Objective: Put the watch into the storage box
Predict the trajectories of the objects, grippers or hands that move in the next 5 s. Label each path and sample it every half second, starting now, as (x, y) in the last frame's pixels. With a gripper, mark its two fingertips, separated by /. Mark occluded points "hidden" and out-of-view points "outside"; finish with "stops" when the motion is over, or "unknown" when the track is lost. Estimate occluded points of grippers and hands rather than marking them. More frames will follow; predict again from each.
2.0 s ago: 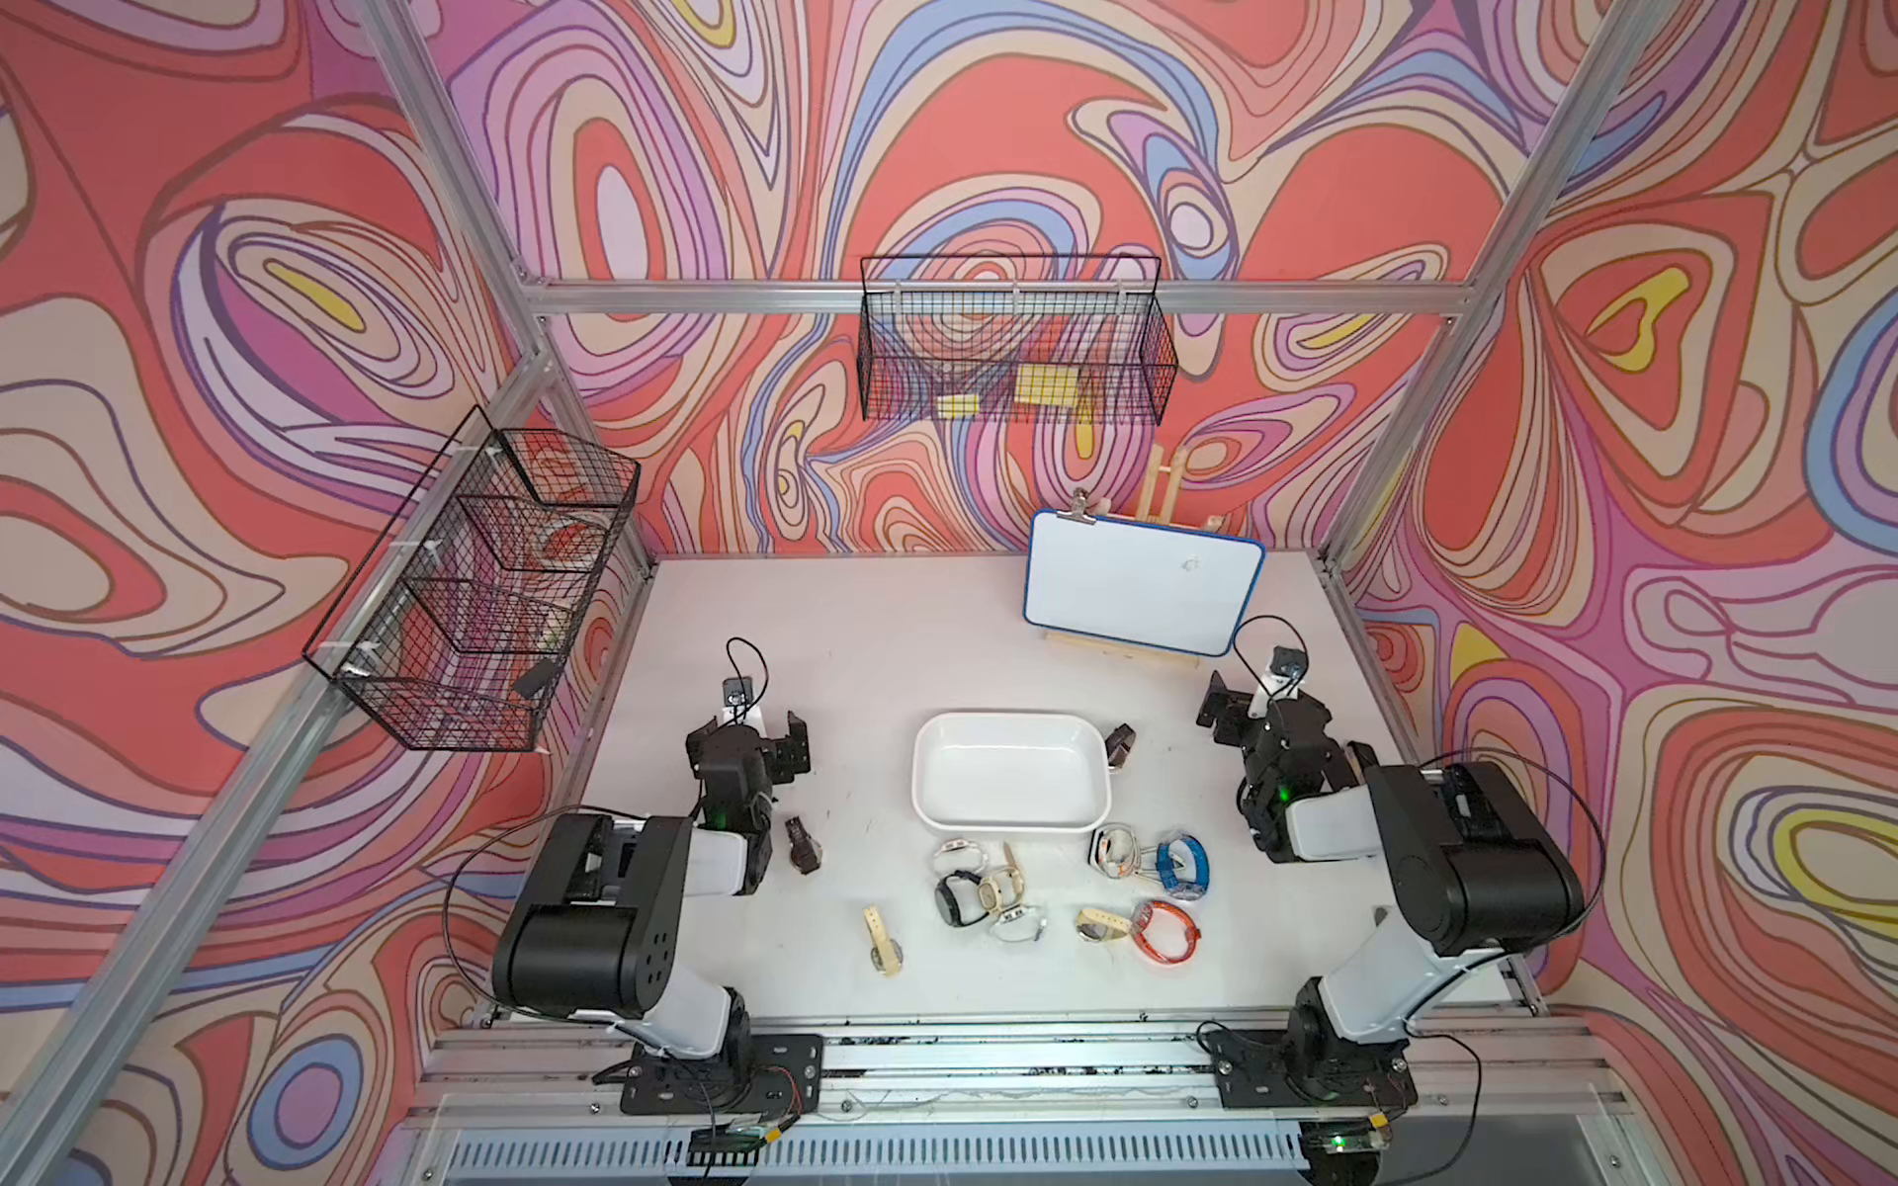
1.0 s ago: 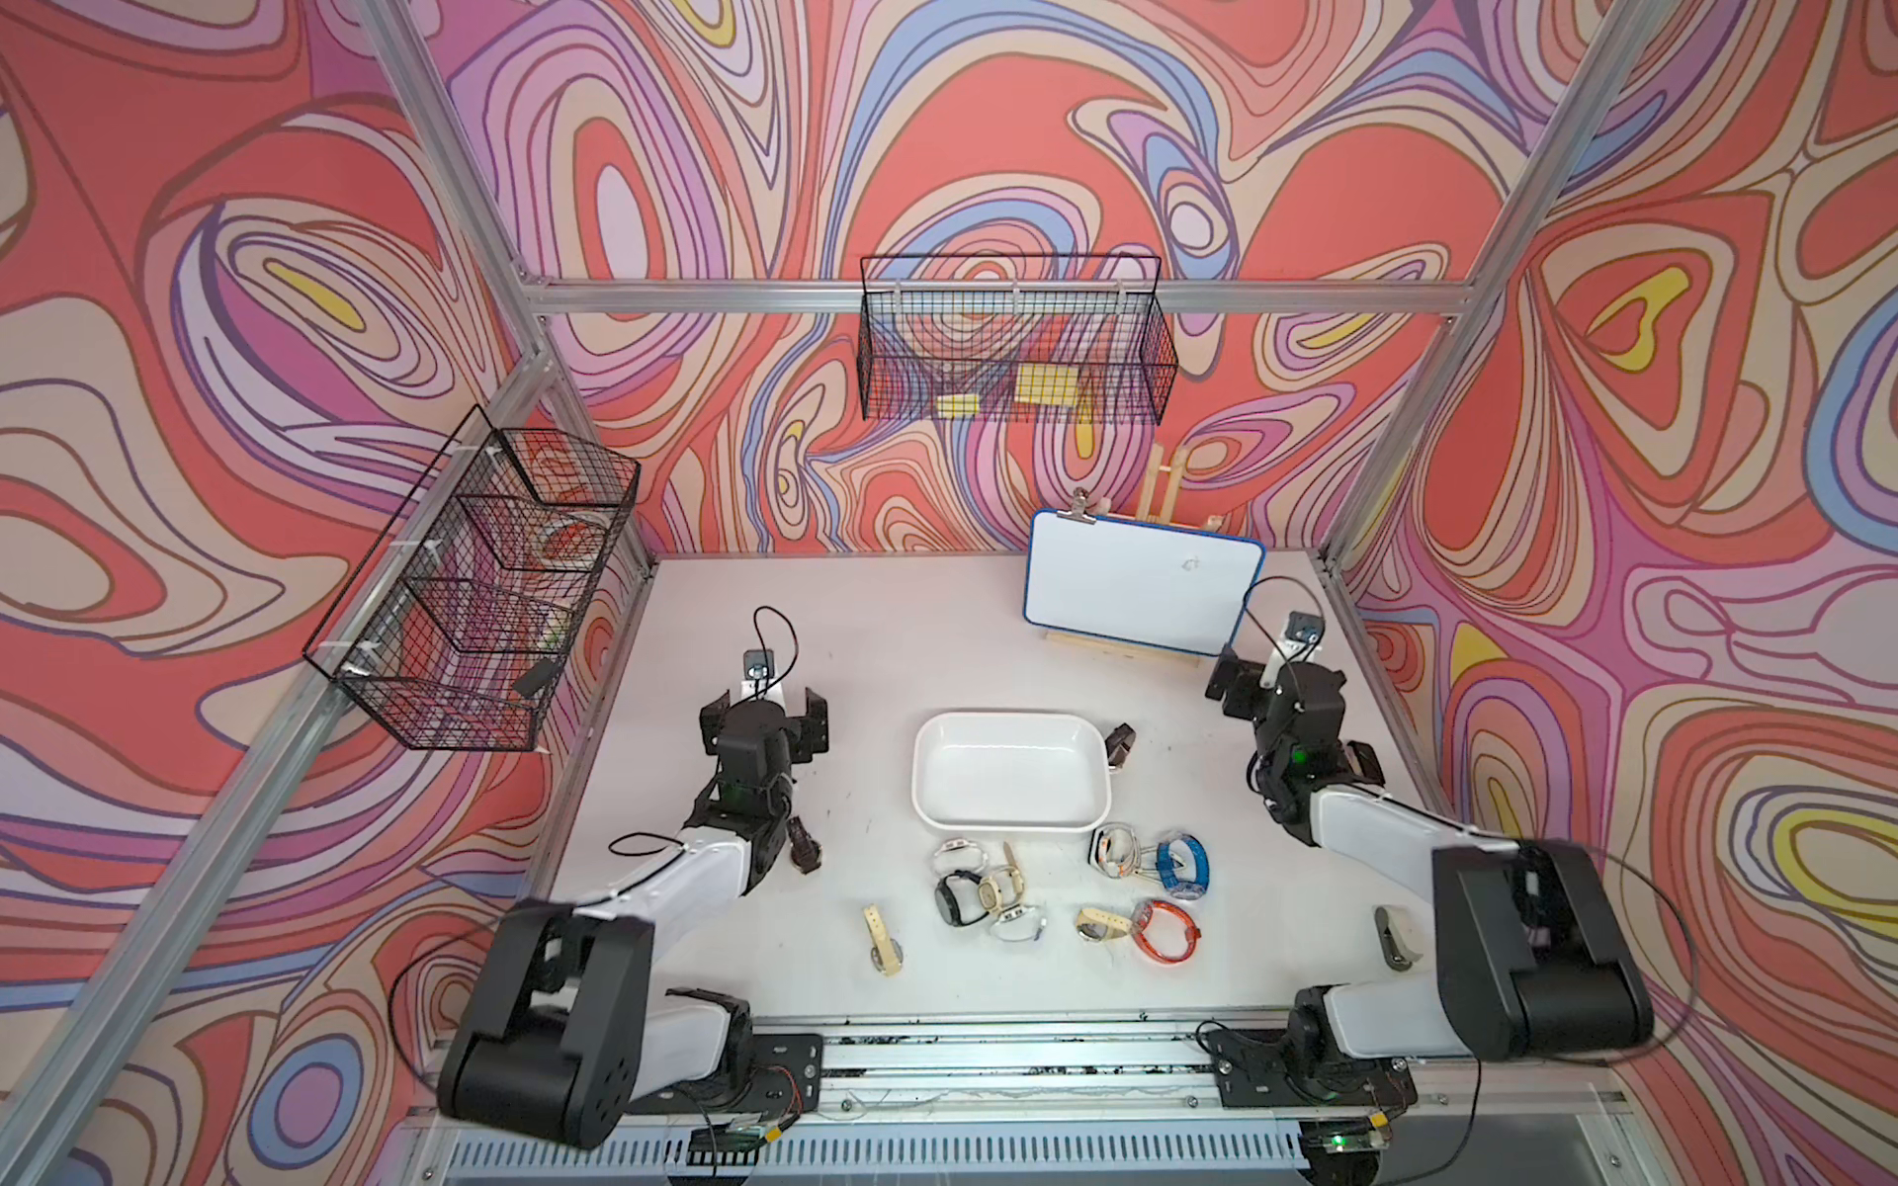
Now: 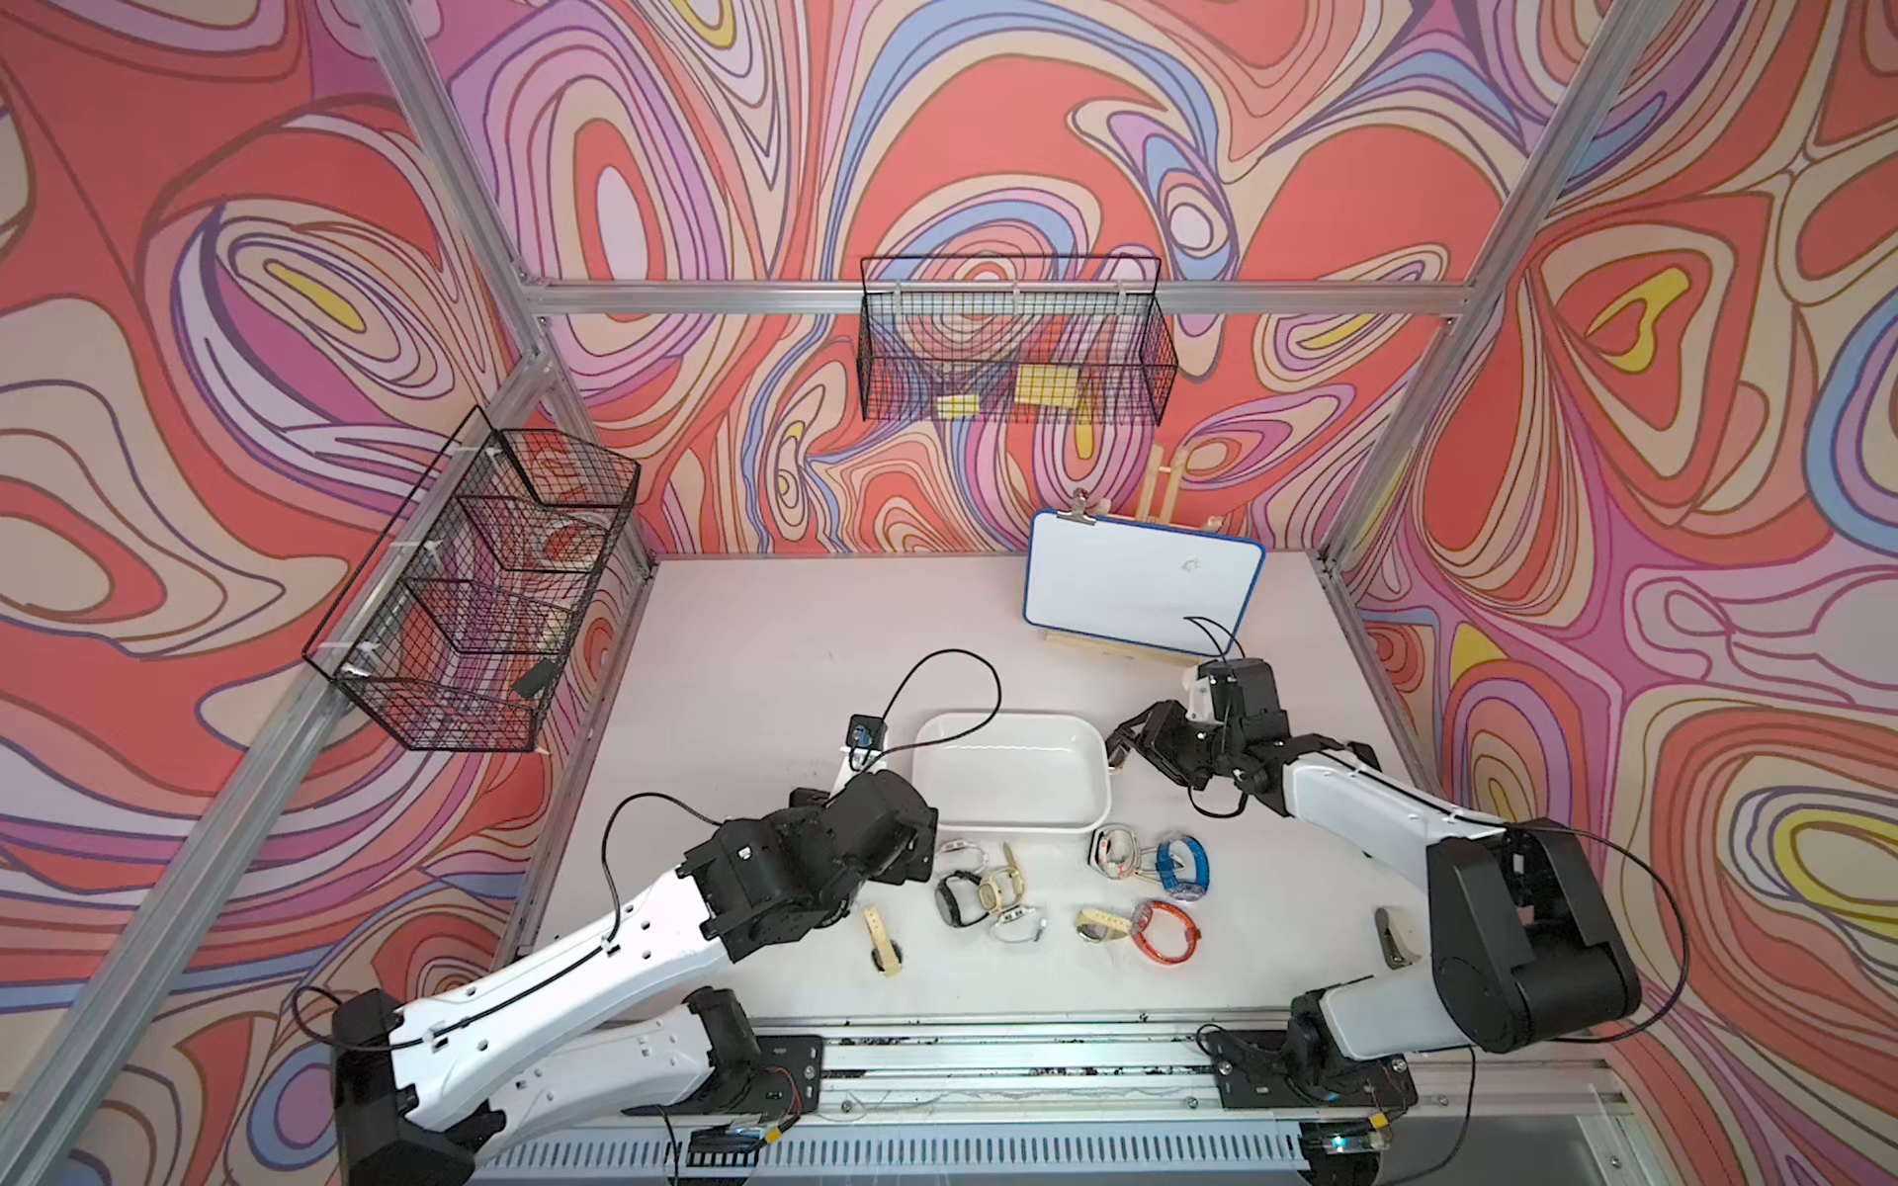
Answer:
dark brown watch: (1118, 744) (1081, 751) (1043, 758) (1005, 765) (1045, 786) (1052, 785) (1053, 783) (1053, 783) hidden hidden (1053, 783)
robot's left gripper: (839, 802)/(926, 816) (839, 798)/(926, 812) (822, 797)/(910, 808) (792, 820)/(881, 832) (766, 851)/(853, 856) (751, 860)/(843, 859) (725, 860)/(818, 845) (762, 874)/(818, 849) (787, 856)/(820, 842) (797, 823)/(807, 821) (819, 739)/(831, 739)
robot's right gripper: (1117, 729)/(1137, 747) (1104, 731)/(1117, 744) (1120, 710)/(1125, 713) (987, 755)/(993, 753) (1037, 792)/(1042, 789) (1039, 792)/(1060, 780) (995, 765)/(1039, 749) (1012, 765)/(1054, 755) (1018, 778)/(1060, 769) (1029, 778)/(1071, 768) (1089, 762)/(1132, 762)

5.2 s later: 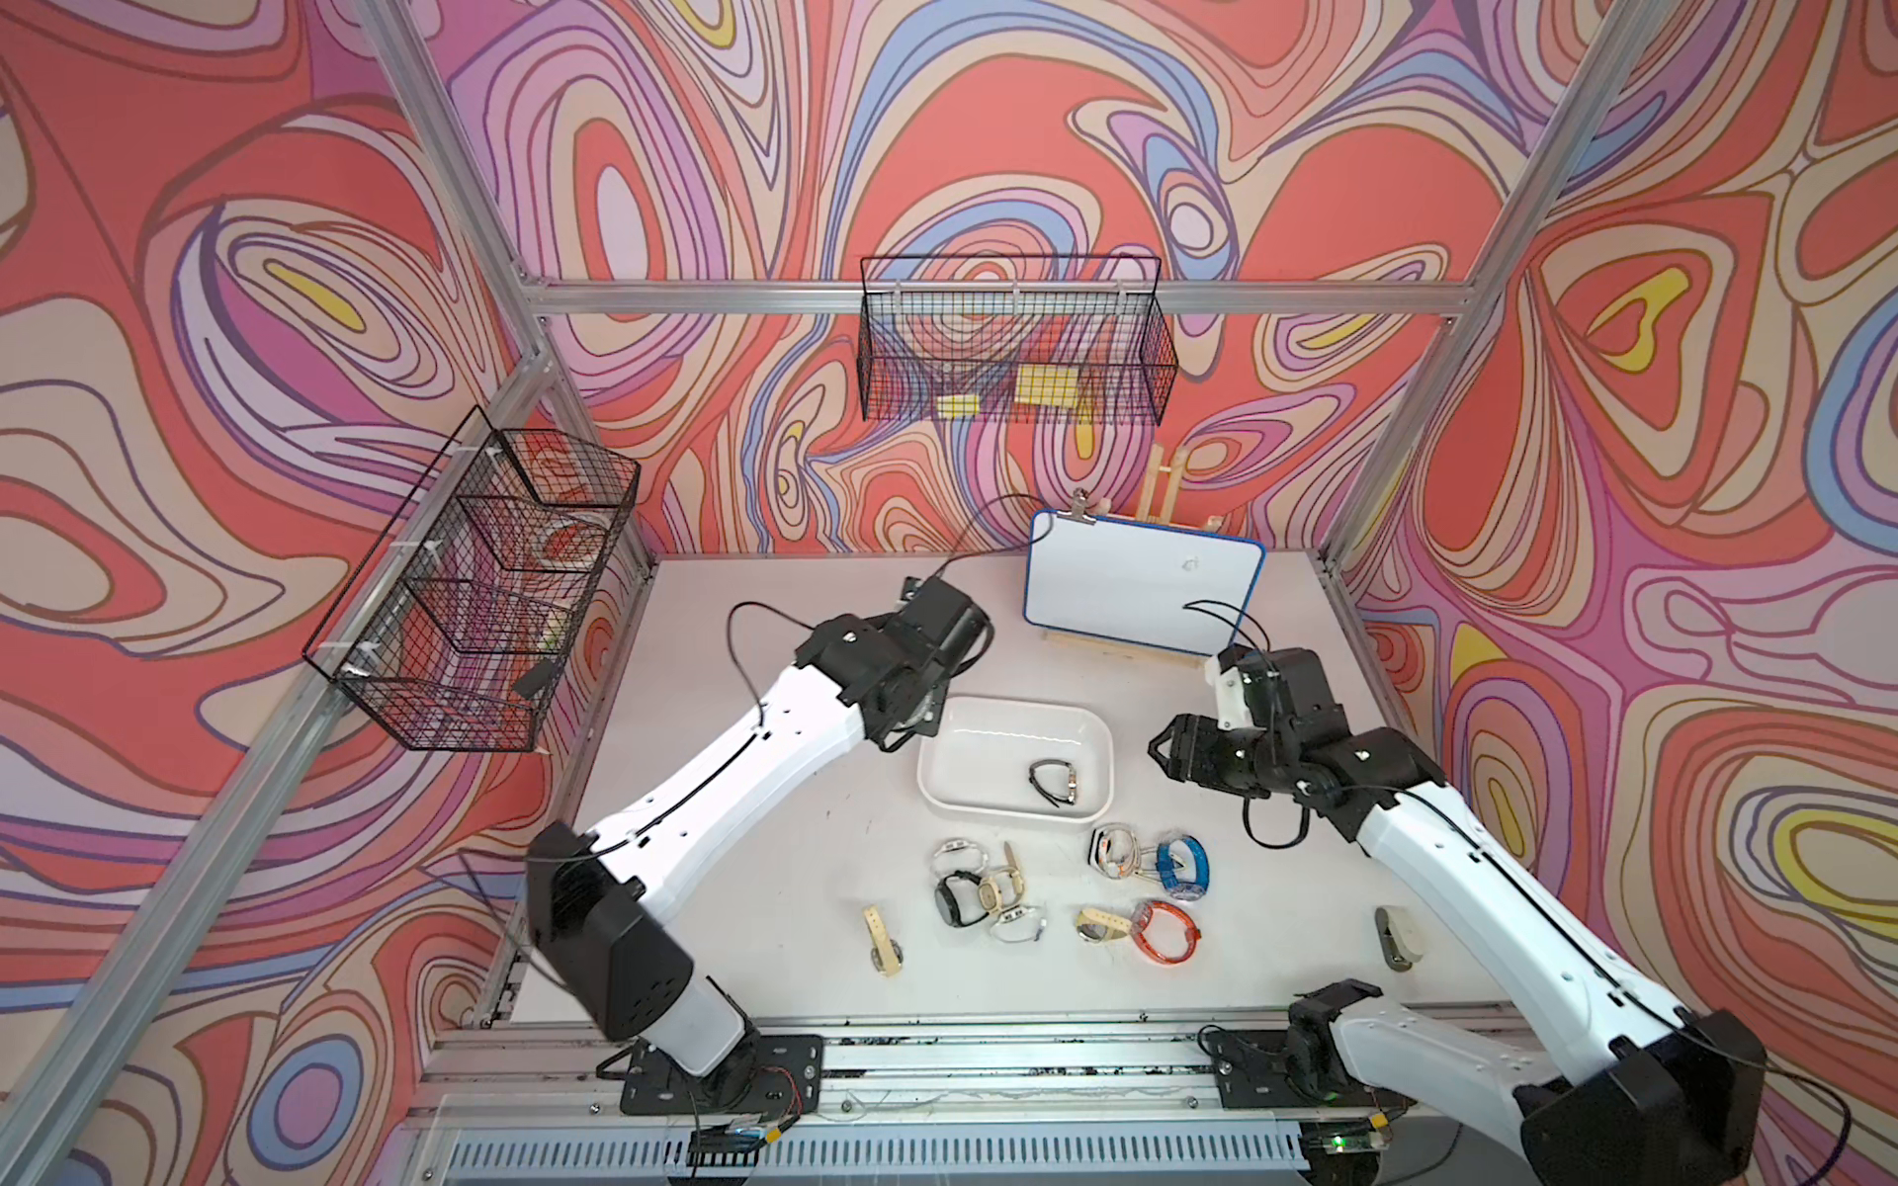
blue watch: (1180, 863) (1180, 863) (1180, 863) (1180, 863) (1180, 863) (1180, 863) (1180, 863) (1181, 863) (1185, 860) hidden (1029, 789)
robot's left gripper: (887, 693)/(898, 696) (974, 718)/(980, 726) (980, 740)/(986, 747) (990, 750)/(1004, 774) (980, 697)/(1027, 744) (889, 772)/(964, 799) (869, 859)/(937, 879) (869, 865)/(936, 883) (866, 863)/(933, 880) stops
robot's right gripper: (1149, 748)/(1190, 759) (1172, 756)/(1212, 771) (1178, 761)/(1218, 776) (1176, 762)/(1217, 776) (1178, 754)/(1219, 768) (1174, 800)/(1203, 811) (1145, 860)/(1172, 864) (1156, 864)/(1183, 866) (1161, 854)/(1170, 855) (1124, 785)/(1133, 785) (1018, 793)/(1026, 792)

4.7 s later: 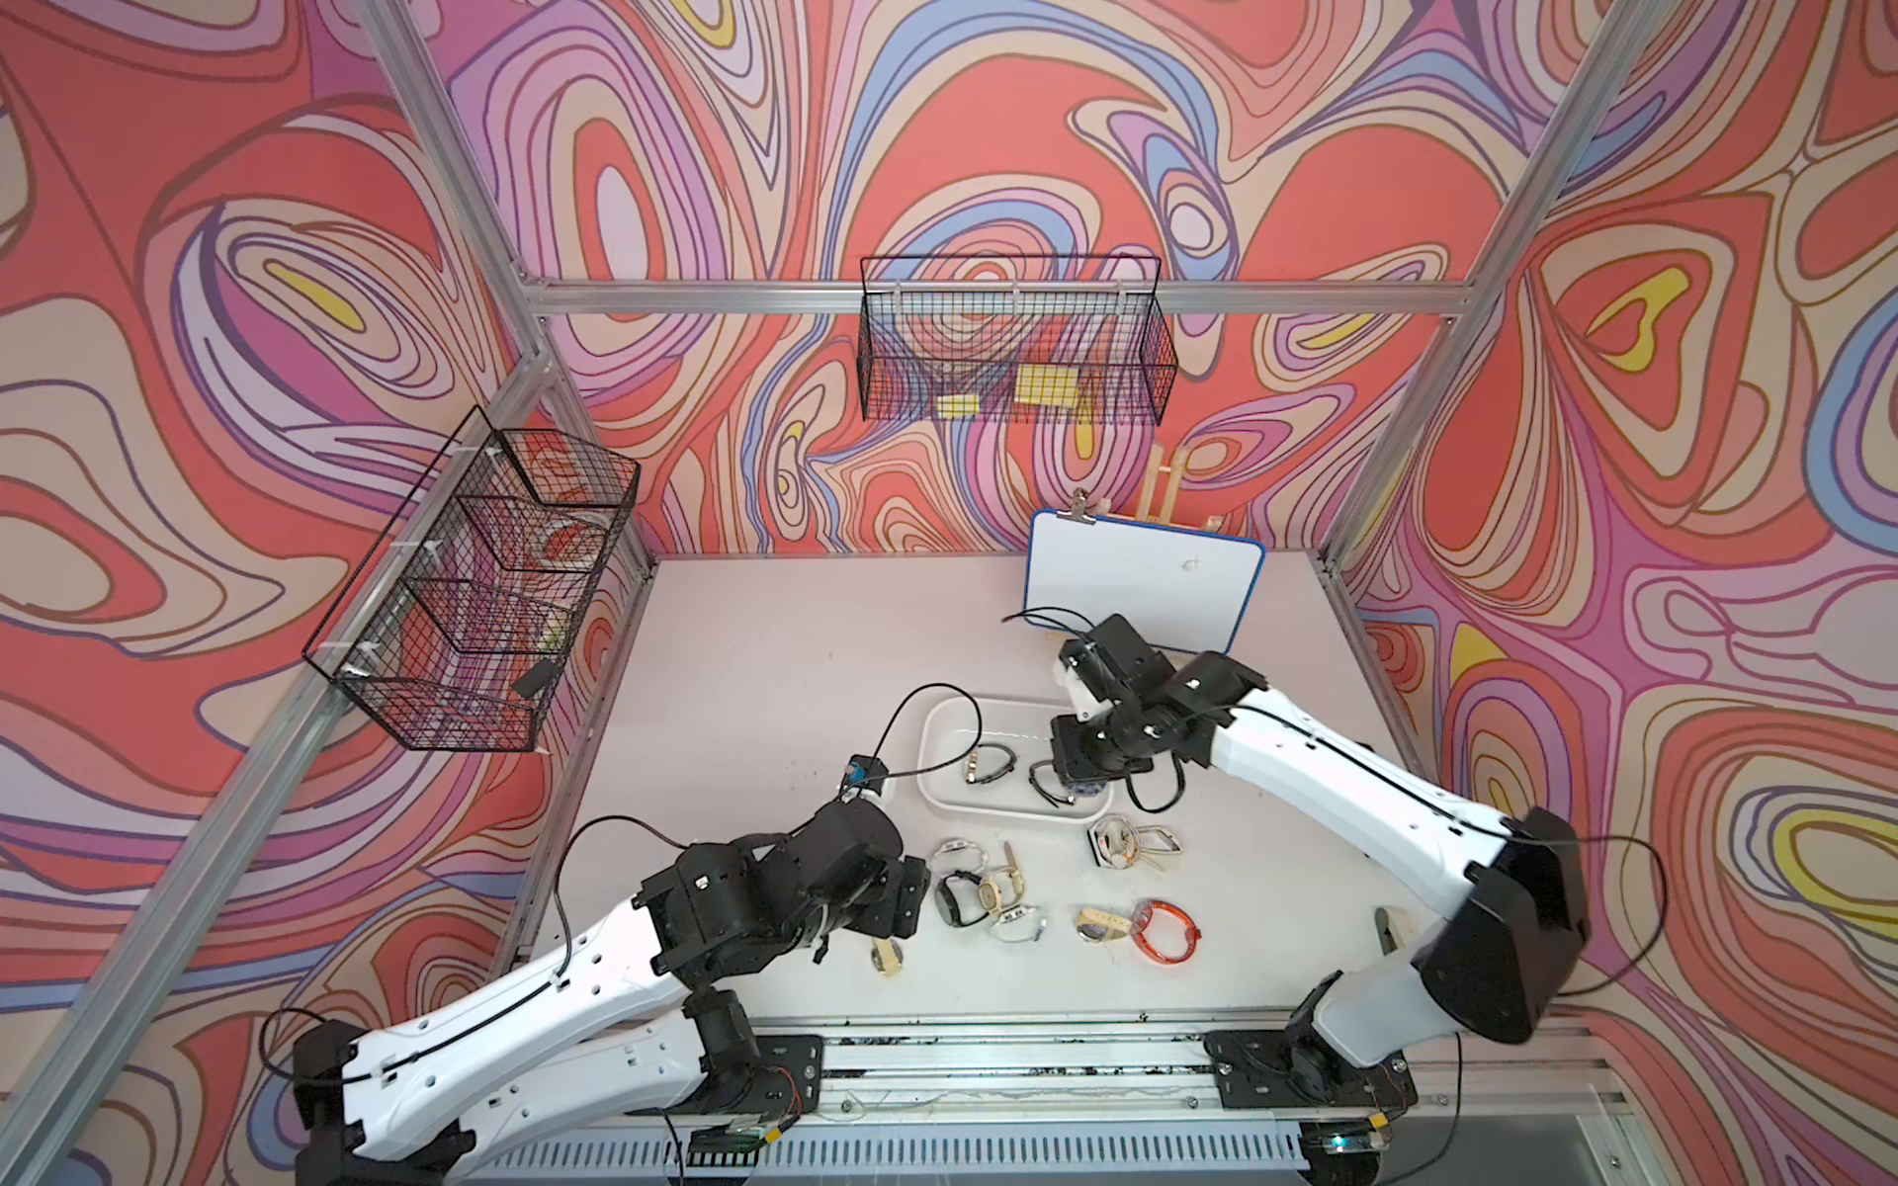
tan watch: (881, 940) (881, 940) (881, 940) hidden hidden hidden hidden hidden hidden hidden (1088, 770)
robot's left gripper: (859, 863)/(928, 880) (861, 850)/(930, 868) (849, 864)/(919, 877) (826, 945)/(905, 945) (849, 954)/(926, 951) (862, 942)/(920, 940) (878, 930)/(909, 930) (892, 909)/(905, 910) (931, 799)/(943, 798) (1055, 751)/(1065, 751) (1080, 754)/(1089, 754)
robot's right gripper: (1057, 765)/(1065, 765) (1015, 799)/(1023, 798) (988, 764)/(1039, 755) (1066, 816)/(1125, 804) (1074, 842)/(1130, 836) (1080, 854)/(1136, 847) (1082, 863)/(1136, 855) (1084, 866)/(1138, 858) (1095, 860)/(1151, 851) (1092, 843)/(1152, 836) (1098, 837)/(1158, 830)

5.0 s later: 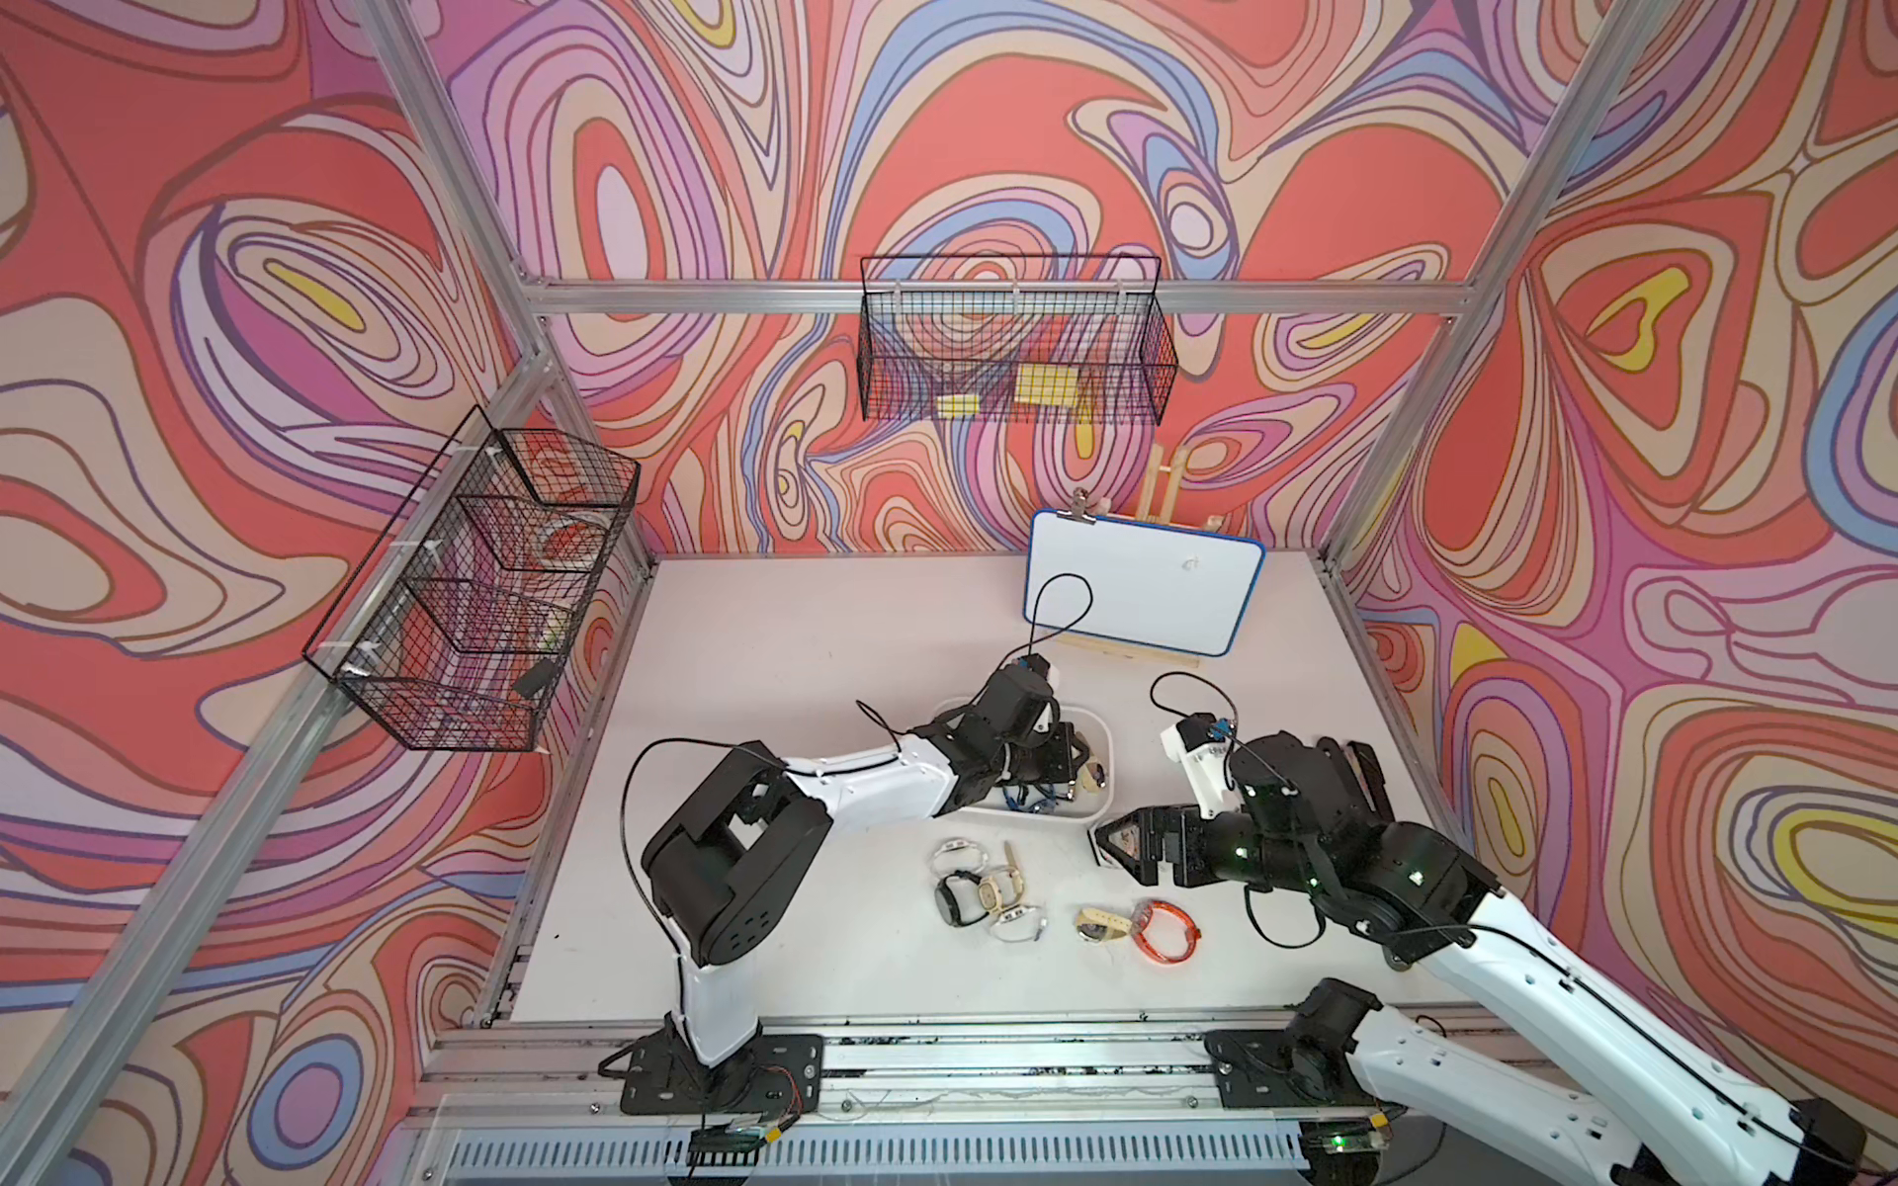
robot's left gripper: (1080, 755)/(1089, 754) (1048, 771)/(1082, 769) (1015, 721)/(1065, 719) (926, 780)/(995, 804) (904, 874)/(980, 927) (879, 874)/(959, 922) (873, 871)/(954, 917) stops
robot's right gripper: (1098, 836)/(1159, 829) (1103, 836)/(1164, 830) (1084, 829)/(1150, 826) (1051, 765)/(1108, 773) (1014, 752)/(1065, 757) (998, 759)/(1048, 757) (1024, 753)/(1083, 745) (1035, 765)/(1090, 757) (1049, 729)/(1085, 726) stops

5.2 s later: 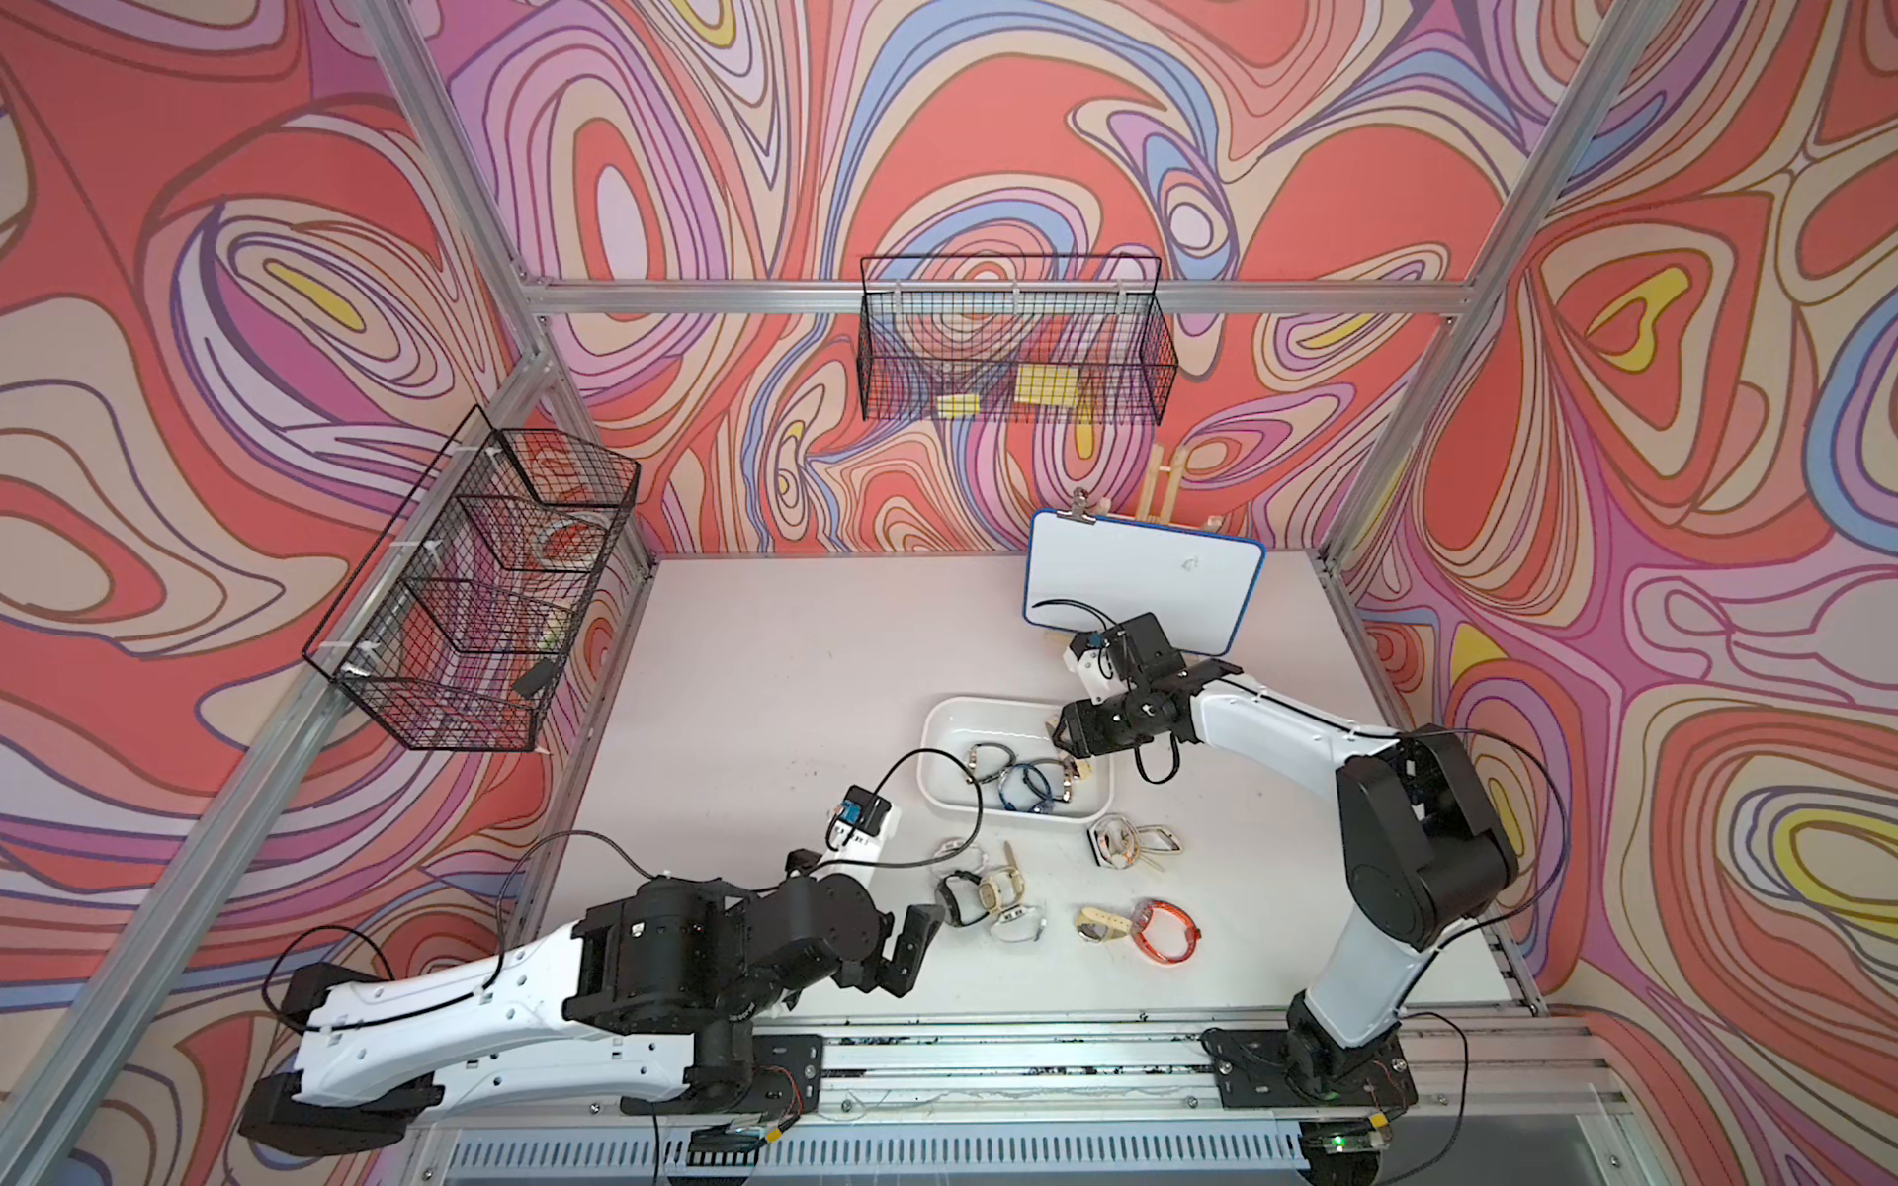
robot's left gripper: (862, 873)/(942, 917) (863, 874)/(943, 918) (854, 874)/(934, 917) (852, 875)/(932, 917) (852, 875)/(933, 917) (866, 878)/(947, 921) (870, 890)/(954, 924) (920, 895)/(998, 926) (956, 881)/(1020, 908) (976, 883)/(1035, 904) (964, 901)/(1021, 912)
robot's right gripper: (1054, 740)/(1082, 735) (1056, 737)/(1062, 736) (1049, 740)/(1053, 739) (1060, 750)/(1064, 749) (1059, 754)/(1066, 752) (1043, 726)/(1092, 716) (1099, 809)/(1154, 795) (1140, 887)/(1183, 876) stops

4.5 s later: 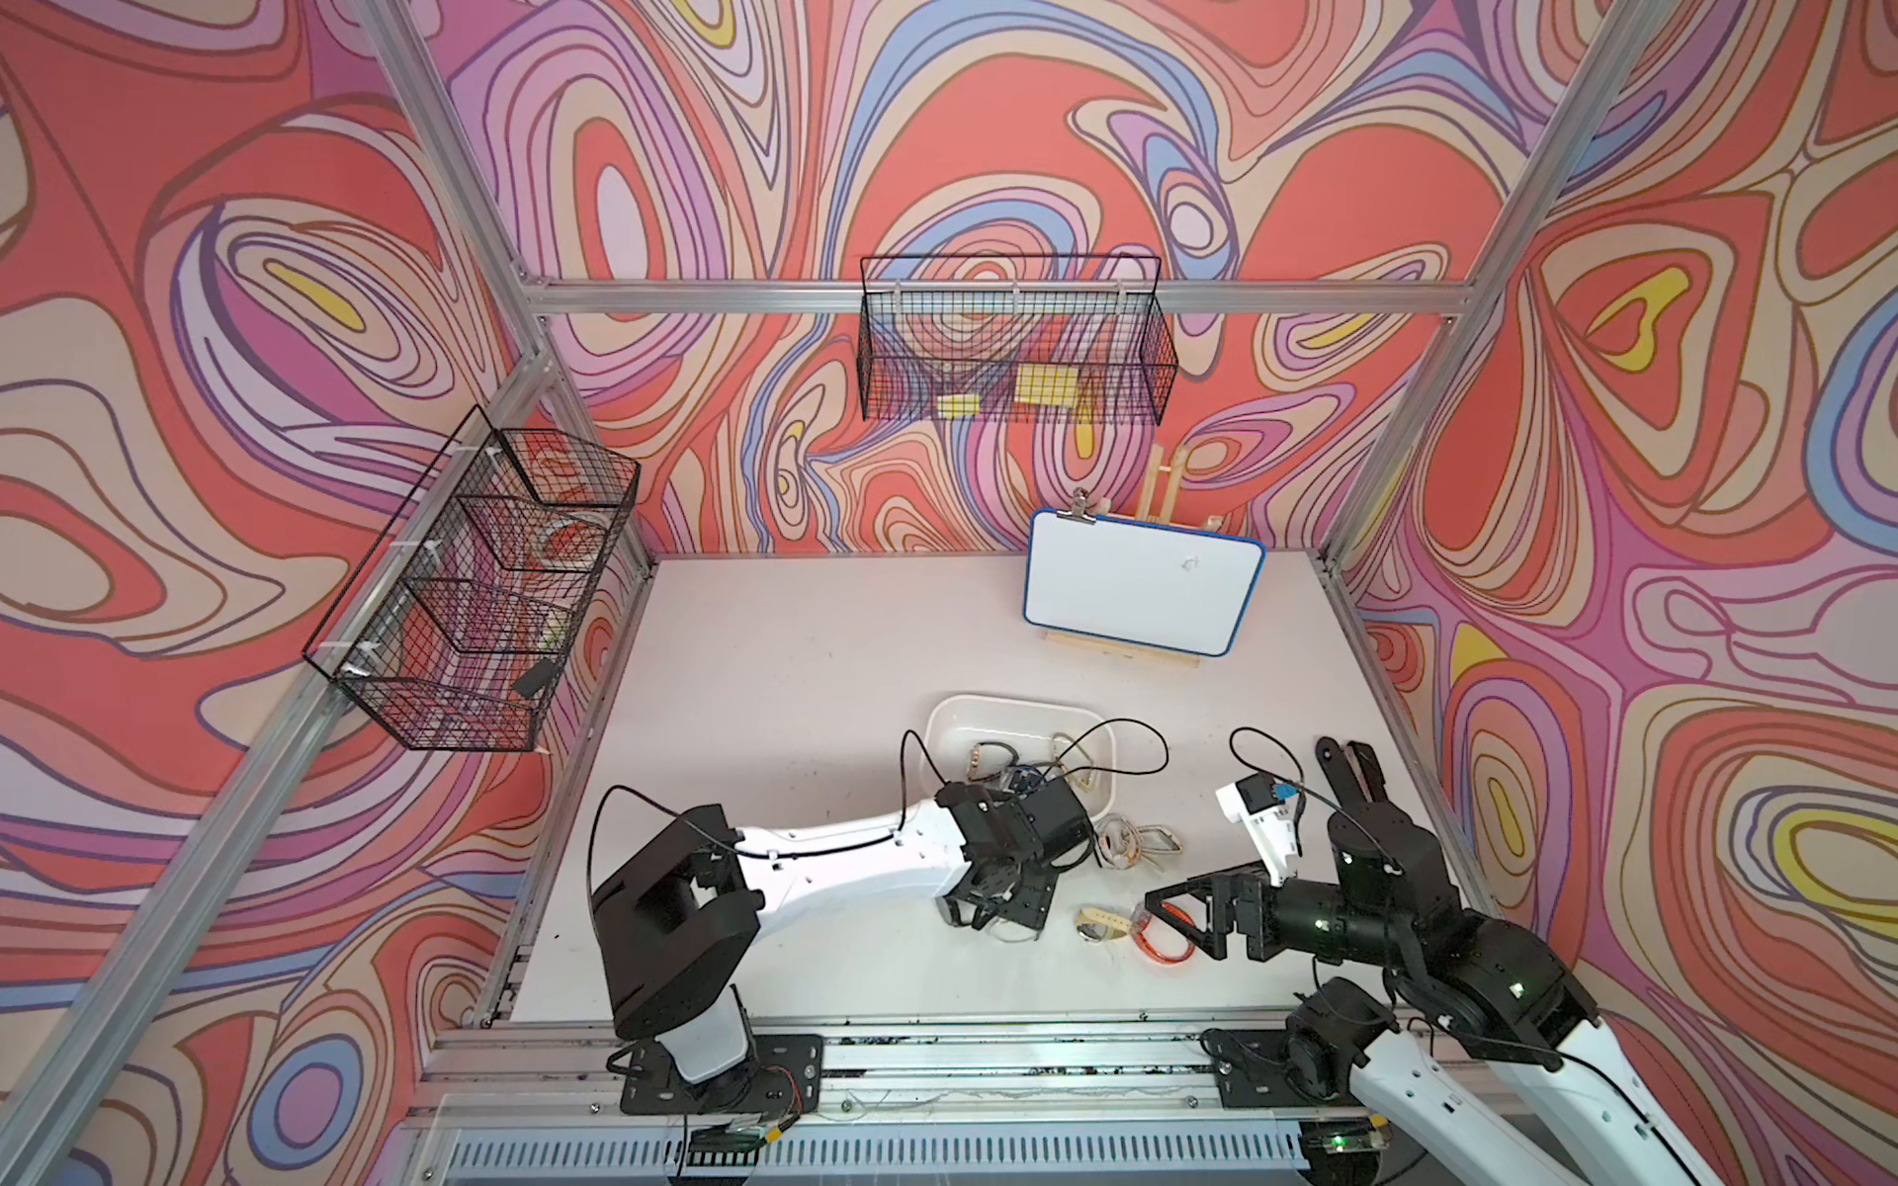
robot's left gripper: (976, 883)/(1035, 904) (964, 901)/(1021, 912) (965, 890)/(1020, 897) (963, 897)/(1013, 902) (970, 897)/(1006, 901) (978, 888)/(1005, 892) (967, 886)/(1005, 891) (955, 897)/(1007, 903) (966, 898)/(1002, 902) (976, 897)/(992, 898) (990, 873)/(1001, 874)

